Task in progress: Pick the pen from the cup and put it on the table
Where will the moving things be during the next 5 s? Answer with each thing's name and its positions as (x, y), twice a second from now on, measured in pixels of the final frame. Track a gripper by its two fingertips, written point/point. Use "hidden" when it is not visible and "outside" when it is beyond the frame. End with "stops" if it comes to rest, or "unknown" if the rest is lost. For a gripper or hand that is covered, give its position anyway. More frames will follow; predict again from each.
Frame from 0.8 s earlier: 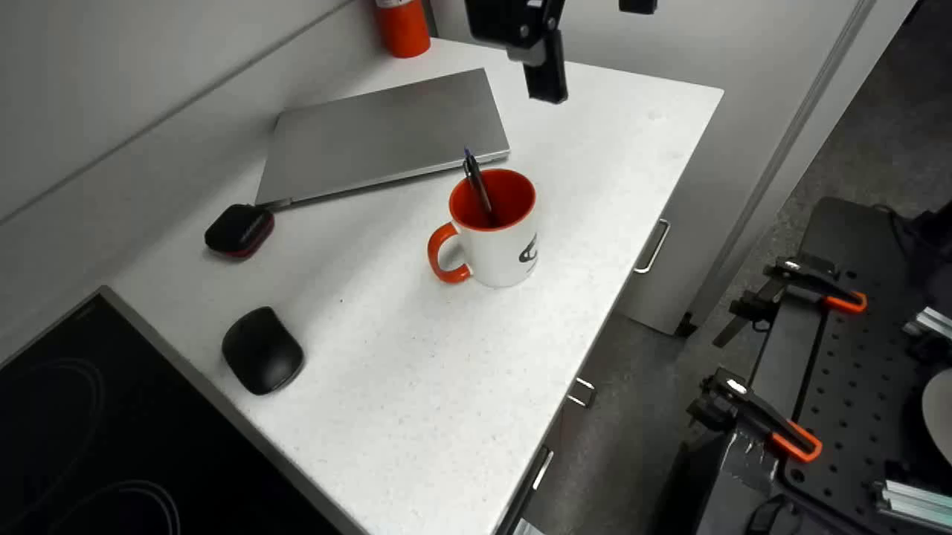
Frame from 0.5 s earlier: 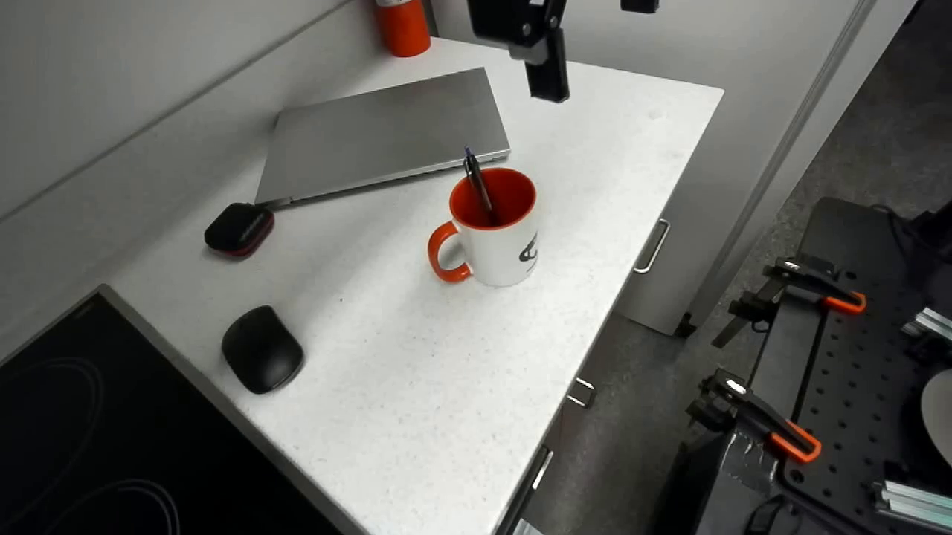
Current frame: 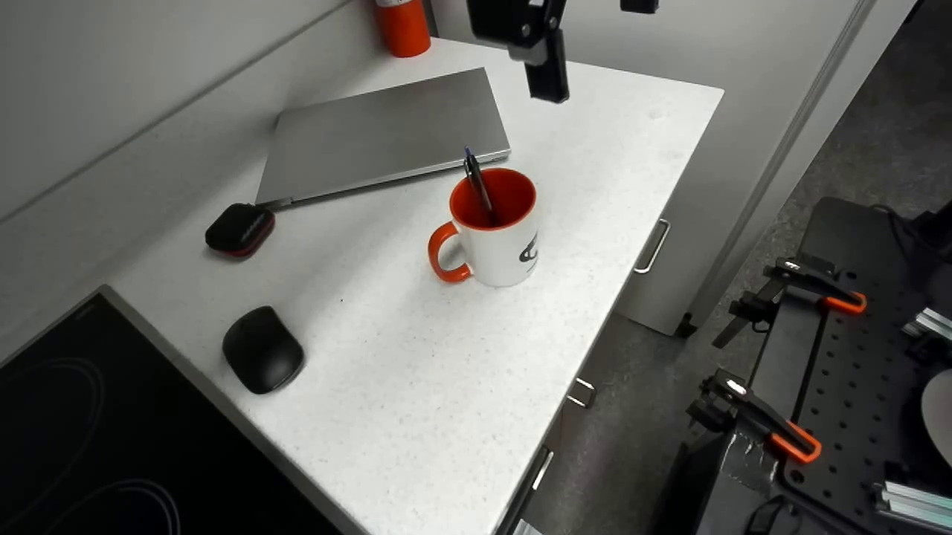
black pen: (488, 207) (488, 207) (488, 207) (488, 207) (488, 207) (488, 207) (488, 207) (485, 207) (479, 206) (497, 153) (557, 112)
gripper: (637, 4)/(554, 85) (630, 15)/(556, 77) (598, 61)/(527, 93) (594, 70)/(524, 103) (566, 108)/(502, 142) (525, 136)/(462, 169) (504, 140)/(446, 169) (475, 163)/(458, 170) (466, 161)/(466, 161) (463, 106)/(463, 106) (548, 6)/(548, 6)

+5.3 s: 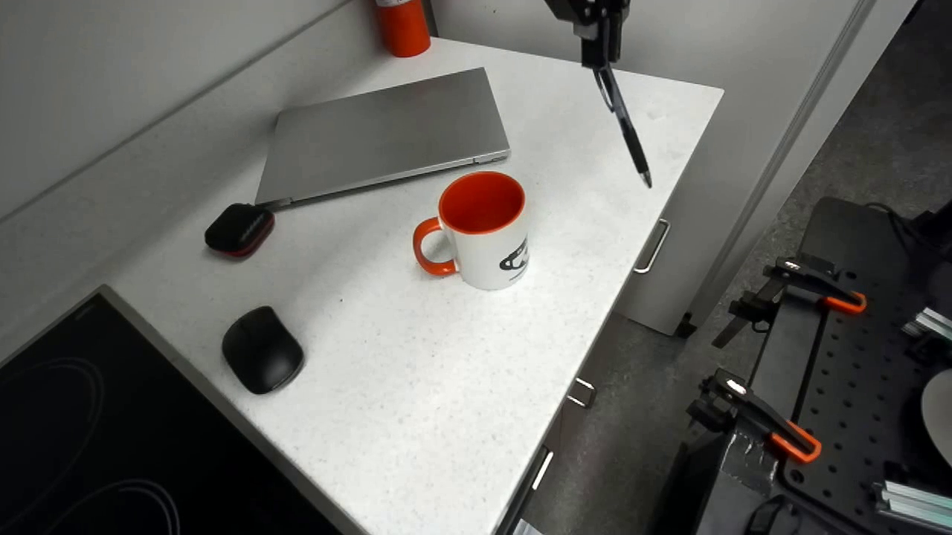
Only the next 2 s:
black pen: (625, 122) (621, 163) (589, 169) (584, 159) (585, 160)
gripper: (603, 61)/(603, 61) (616, 141)/(616, 141) (555, 127)/(555, 127) (567, 110)/(533, 124) (567, 95)/(505, 119)

